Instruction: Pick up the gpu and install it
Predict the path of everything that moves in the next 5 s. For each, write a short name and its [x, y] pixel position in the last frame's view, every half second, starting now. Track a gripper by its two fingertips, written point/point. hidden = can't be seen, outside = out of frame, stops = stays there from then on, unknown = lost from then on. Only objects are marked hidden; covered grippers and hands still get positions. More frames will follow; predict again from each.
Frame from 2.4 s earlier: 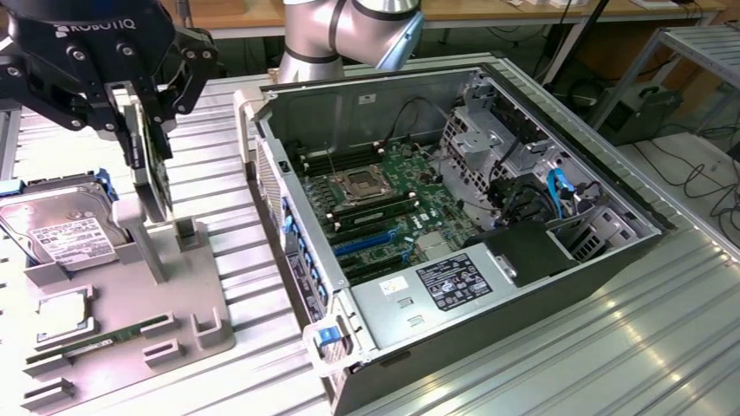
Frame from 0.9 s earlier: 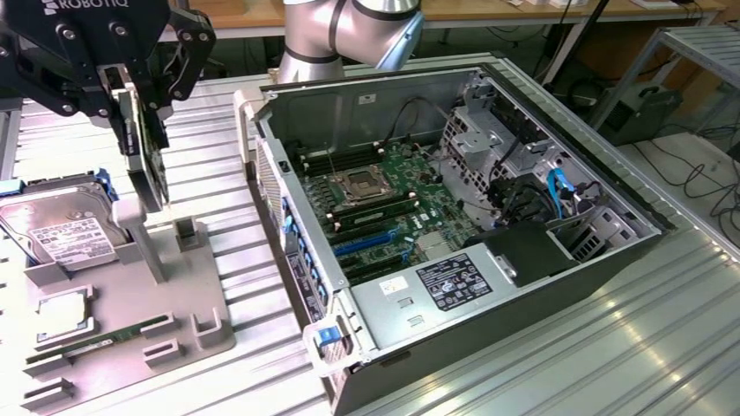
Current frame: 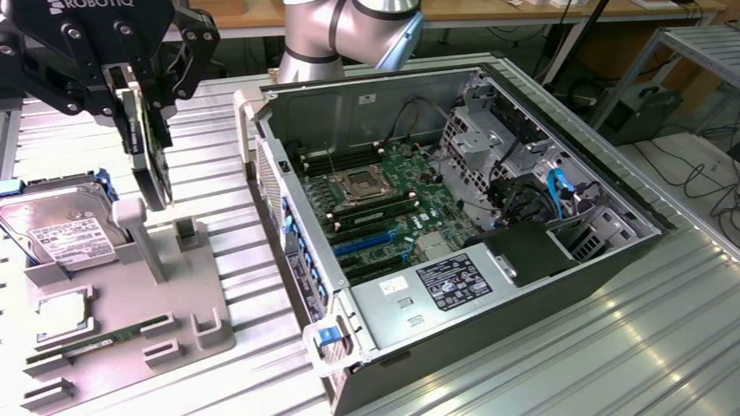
graphics card: [146, 146] [148, 145] [150, 144] [151, 144] [154, 144] [156, 143] [158, 143] [163, 142] [166, 141] [170, 141] [174, 140]
gripper: [165, 145]/[141, 149] [166, 145]/[142, 149] [167, 144]/[144, 149] [169, 144]/[145, 148] [171, 144]/[147, 148] [174, 143]/[151, 148] [176, 143]/[152, 147] [180, 143]/[156, 147] [183, 142]/[159, 147] [186, 142]/[163, 146] [191, 141]/[168, 145]

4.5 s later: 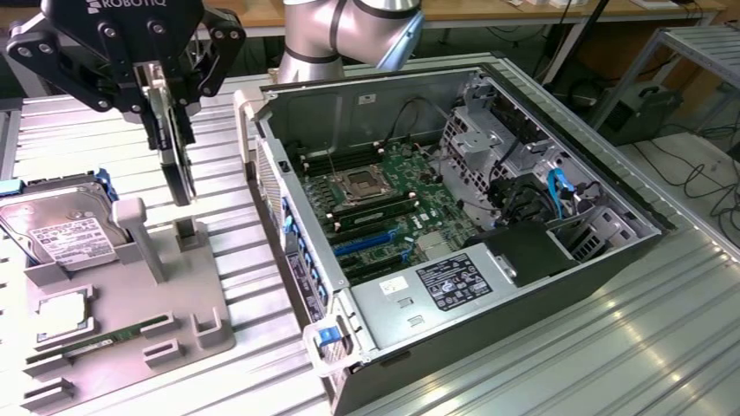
graphics card: [170, 141] [174, 140] [179, 139] [184, 139] [186, 138] [188, 138] [190, 138] [192, 137] [195, 137] [198, 136] [202, 136]
gripper: [186, 142]/[163, 146] [191, 141]/[168, 145] [195, 140]/[172, 144] [197, 140]/[175, 144] [199, 140]/[177, 144] [201, 139]/[179, 143] [203, 139]/[181, 143] [204, 139]/[182, 143] [207, 139]/[184, 143] [210, 138]/[188, 142] [213, 138]/[191, 142]

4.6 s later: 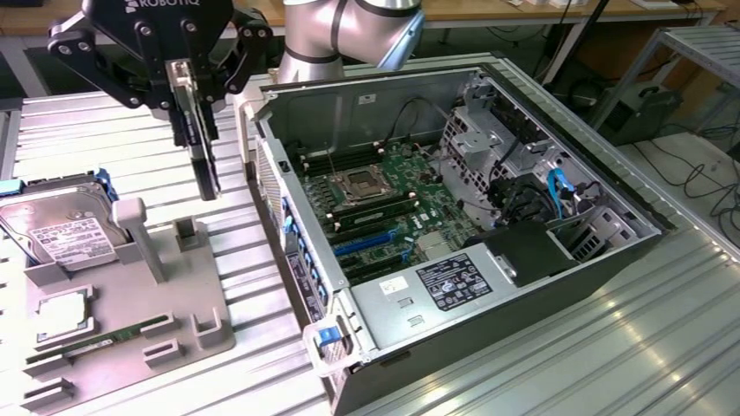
graphics card: [199, 136] [203, 136] [207, 135] [212, 135] [216, 134] [222, 132] [227, 131] [232, 130] [237, 129] [241, 129] [245, 128]
gripper: [210, 138]/[188, 142] [214, 138]/[192, 141] [217, 137]/[195, 141] [221, 136]/[200, 140] [226, 136]/[204, 139] [231, 135]/[209, 139] [235, 134]/[214, 138] [239, 133]/[218, 137] [244, 133]/[223, 136] [248, 132]/[227, 136] [251, 132]/[230, 135]

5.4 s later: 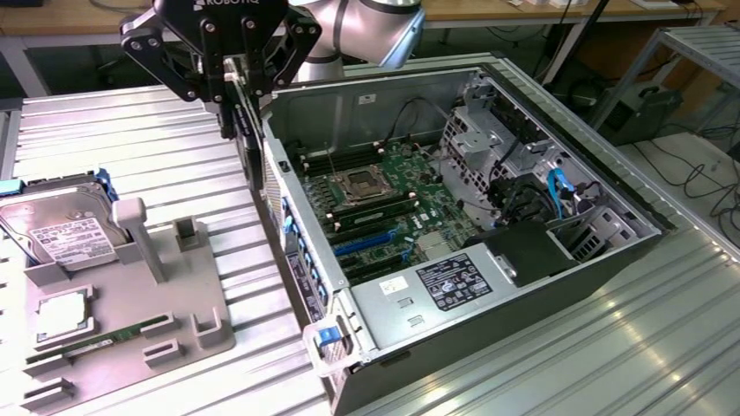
graphics card: [249, 127] [254, 126] [259, 126] [266, 125] [273, 124] [280, 123] [286, 122] [293, 122] [300, 121] [308, 120] [315, 119]
gripper: [254, 131]/[234, 135] [258, 131]/[237, 134] [264, 130]/[244, 133] [270, 129]/[250, 132] [276, 128]/[256, 131] [283, 127]/[263, 130] [288, 126]/[269, 129] [293, 125]/[274, 129] [302, 124]/[283, 127] [309, 123]/[290, 126] [315, 122]/[297, 125]

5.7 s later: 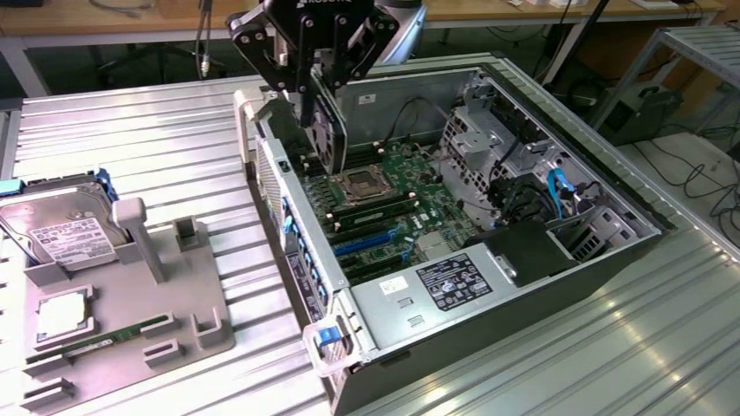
graphics card: [325, 118] [330, 117] [335, 117] [341, 116] [346, 116] [351, 115] [356, 115] [361, 114] [366, 113] [371, 113] [379, 112]
gripper: [325, 120]/[307, 124] [329, 120]/[312, 123] [333, 119]/[316, 123] [338, 119]/[321, 122] [342, 118]/[325, 121] [348, 117]/[331, 120] [353, 117]/[336, 120] [357, 116]/[341, 119] [362, 115]/[345, 118] [366, 115]/[350, 118] [372, 114]/[357, 117]

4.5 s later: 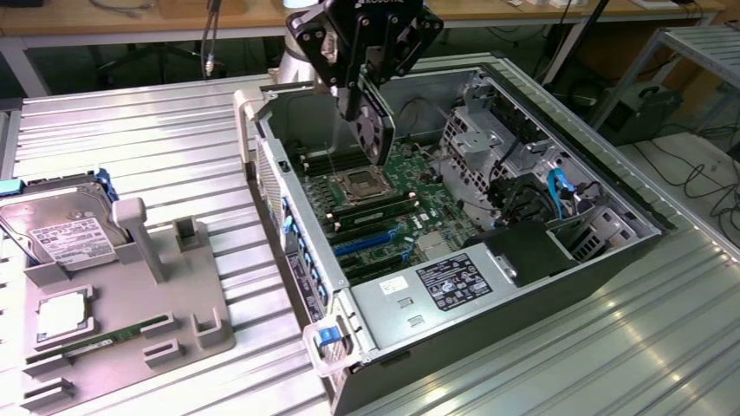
graphics card: [371, 113] [379, 112] [386, 111] [392, 110] [397, 109] [403, 109] [408, 108] [413, 108] [418, 107] [423, 106] [429, 105]
gripper: [366, 115]/[350, 118] [372, 114]/[357, 117] [381, 113]/[366, 116] [385, 112]/[370, 115] [391, 111]/[376, 114] [395, 111]/[380, 113] [400, 110]/[385, 113] [404, 109]/[389, 112] [409, 109]/[394, 111] [413, 108]/[399, 111] [419, 107]/[405, 110]

